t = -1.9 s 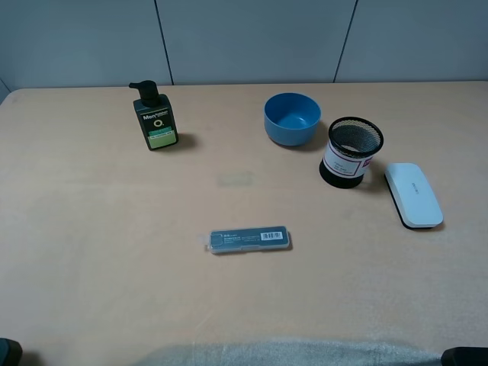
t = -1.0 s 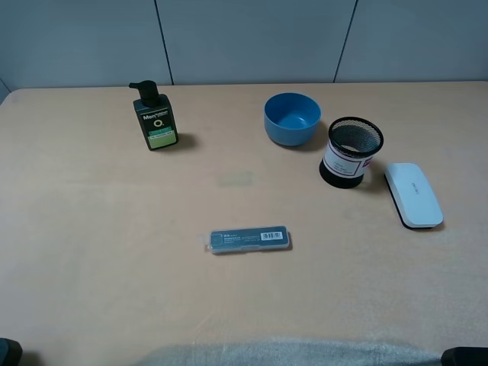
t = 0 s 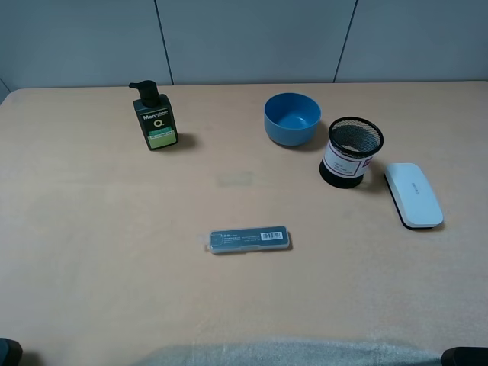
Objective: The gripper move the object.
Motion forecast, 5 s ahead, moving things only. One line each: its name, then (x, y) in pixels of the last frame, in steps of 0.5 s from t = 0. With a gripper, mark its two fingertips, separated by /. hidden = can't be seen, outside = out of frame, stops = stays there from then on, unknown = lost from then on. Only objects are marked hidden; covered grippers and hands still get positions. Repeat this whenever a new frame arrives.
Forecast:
black robot gripper: outside outside (454, 184)/(486, 182) (434, 175)/(486, 174) (415, 180)/(475, 178) (404, 183)/(464, 181) (398, 187)/(455, 185) (390, 194)/(446, 192) (386, 198)/(441, 196) (390, 198)/(439, 196) (396, 194)/(442, 191)

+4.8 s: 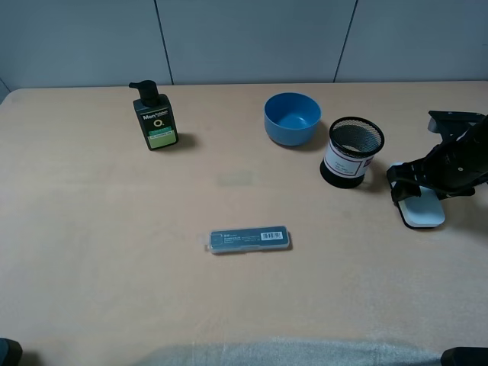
white whiteboard eraser: (416, 195) (424, 183) (436, 175) (452, 167) (450, 150) (421, 128) (380, 109) (309, 122) (236, 133) (191, 153) (162, 173)
black robot gripper: (394, 198)/(438, 194) (401, 185)/(448, 183) (411, 175)/(462, 175) (425, 166)/(481, 165) (421, 150)/(479, 146) (391, 130)/(449, 123) (351, 113)/(408, 101) (281, 126)/(332, 108) (211, 144)/(259, 121) (167, 165)/(211, 143) (137, 183)/(181, 164)

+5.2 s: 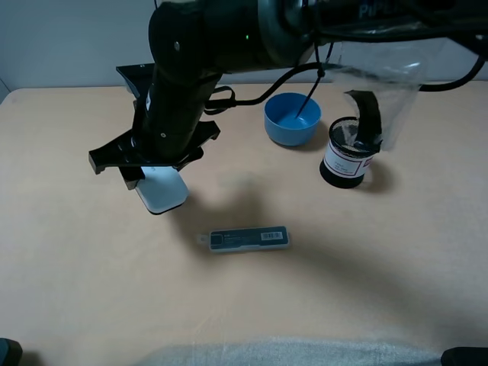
white whiteboard eraser: (156, 178) (160, 192) (166, 205) (171, 211) (170, 215) stops
black robot gripper: (130, 188)/(175, 170) (136, 201)/(180, 188) (143, 214)/(187, 204) (149, 220)/(193, 211) (144, 223)/(195, 215) (135, 216)/(199, 206) (136, 199)/(205, 183) (160, 185)/(229, 161) (209, 152)/(278, 129) (266, 101)/(343, 80) (323, 50)/(408, 32)

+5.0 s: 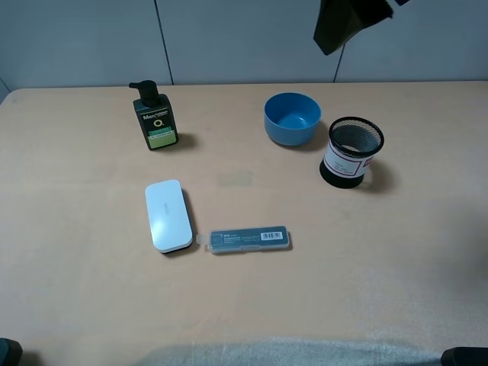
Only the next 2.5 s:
black robot gripper: (323, 50)/(408, 32) (433, 84)/(464, 76) outside outside outside outside

